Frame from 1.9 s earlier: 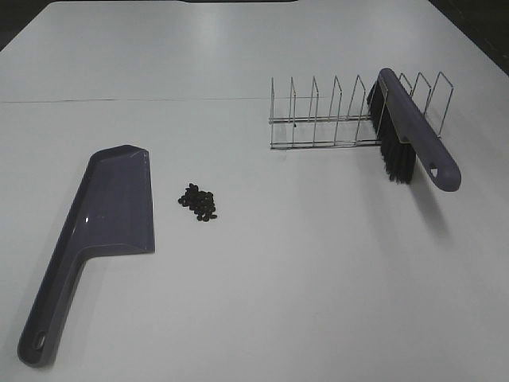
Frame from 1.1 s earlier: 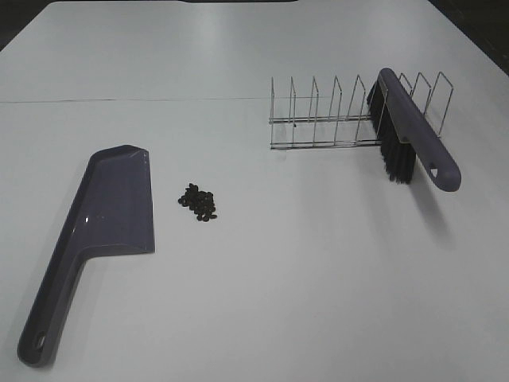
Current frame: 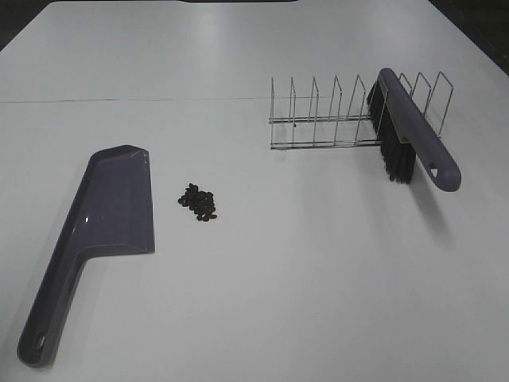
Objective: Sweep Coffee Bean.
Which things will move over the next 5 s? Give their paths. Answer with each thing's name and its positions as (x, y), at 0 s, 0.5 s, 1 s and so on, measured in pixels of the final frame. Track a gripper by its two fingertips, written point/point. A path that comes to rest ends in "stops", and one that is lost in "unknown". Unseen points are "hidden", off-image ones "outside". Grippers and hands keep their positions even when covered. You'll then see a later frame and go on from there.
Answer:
left gripper: outside outside outside (0, 266)/(83, 256) (13, 281)/(95, 271) (26, 293)/(101, 285) (38, 291)/(87, 287) (46, 289)/(76, 287) stops

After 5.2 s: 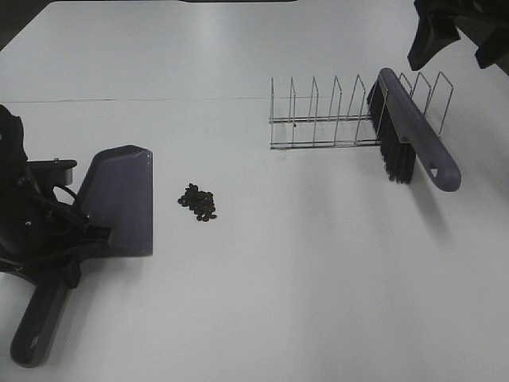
dark purple dustpan: (92, 238) (92, 238) (92, 238) (92, 239) (91, 239) (86, 241) (85, 234) (86, 228) (101, 239) (102, 239) (109, 239)
purple brush with black bristles: (410, 131) (410, 131) (410, 131) (418, 127) (439, 80) (471, 53) (472, 109) (469, 163) (413, 194) (300, 201) (207, 197)
dark coffee beans: (198, 202) (198, 202) (198, 202) (198, 202) (198, 202) (198, 202) (198, 202) (198, 202) (198, 202) (197, 202) (175, 204)
left gripper: (44, 288)/(74, 287) (43, 287)/(73, 287) (42, 287)/(72, 288) (40, 286)/(71, 288) (37, 285)/(66, 288) (23, 284)/(52, 290) (17, 270)/(45, 279) (13, 259)/(40, 269) (30, 271)/(58, 281) (33, 272)/(60, 283) (42, 277)/(70, 286)
right gripper: (414, 70)/(481, 68) (388, 92)/(445, 86) (383, 127)/(428, 120) (401, 129)/(423, 122) (422, 81)/(448, 73) (456, 53)/(484, 45) (457, 112)/(486, 103) (455, 169)/(483, 160) (385, 198)/(410, 189) (276, 200)/(299, 191) (182, 189)/(209, 179)

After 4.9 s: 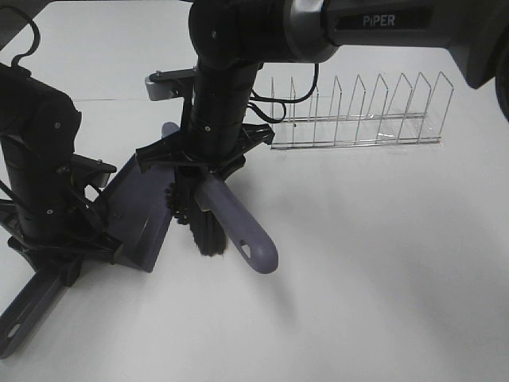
dark purple dustpan: (109, 239) (111, 239) (109, 241) (106, 244) (104, 246) (104, 246) (104, 246) (79, 244) (64, 243) (66, 243) (68, 243)
purple brush with black bristles: (214, 201) (165, 171) (186, 186) (213, 205) (231, 218) (196, 195) (168, 151) (272, 101) (382, 145) (461, 166) (468, 156)
dark coffee beans: (179, 204) (153, 208) (149, 210) (147, 211) (143, 212) (129, 212) (114, 210) (85, 206) (69, 205) (71, 205) (74, 205)
left gripper: (42, 276)/(70, 286) (44, 279)/(72, 289) (41, 282)/(69, 292) (37, 284)/(66, 295) (34, 286)/(63, 298) (34, 286)/(63, 298) (34, 286)/(63, 298) (9, 287)/(40, 294) (1, 290)/(30, 294) (4, 292)/(34, 295) (6, 292)/(36, 295)
right gripper: (188, 193)/(215, 183) (140, 164)/(169, 154) (161, 179)/(189, 168) (186, 196)/(213, 186) (204, 208)/(230, 198) (170, 186)/(199, 177) (143, 148)/(174, 138) (237, 102)/(273, 90) (346, 154)/(383, 138) (439, 170)/(474, 158) (452, 157)/(482, 148)

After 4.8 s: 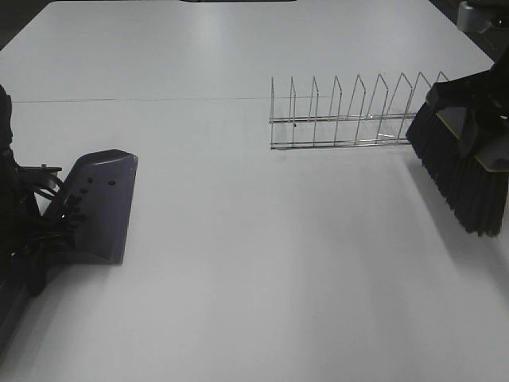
dark purple dustpan: (68, 243) (68, 243) (69, 242) (69, 242) (72, 240) (77, 225) (87, 196) (98, 196) (104, 197) stops
purple brush with black bristles: (480, 158) (450, 153) (428, 143) (414, 128) (414, 133) (416, 138) stops
dark coffee beans: (74, 205) (74, 205) (74, 205) (74, 205) (76, 203) (80, 190) (88, 165) (95, 170) (100, 180) (101, 185) (101, 185)
left gripper: (6, 292)/(36, 295) (6, 292)/(36, 295) (7, 292)/(37, 295) (7, 292)/(37, 295) (11, 290)/(42, 293) (21, 275)/(51, 277) (40, 244)/(69, 246) (52, 241)/(81, 243) (54, 240)/(97, 237) (32, 252)/(99, 247) outside
right gripper: (464, 158)/(497, 149) (432, 155)/(460, 146) (410, 144)/(434, 136) (396, 126)/(419, 120) (388, 117)/(429, 112) (393, 94)/(452, 90) (414, 56)/(487, 53) outside outside outside outside

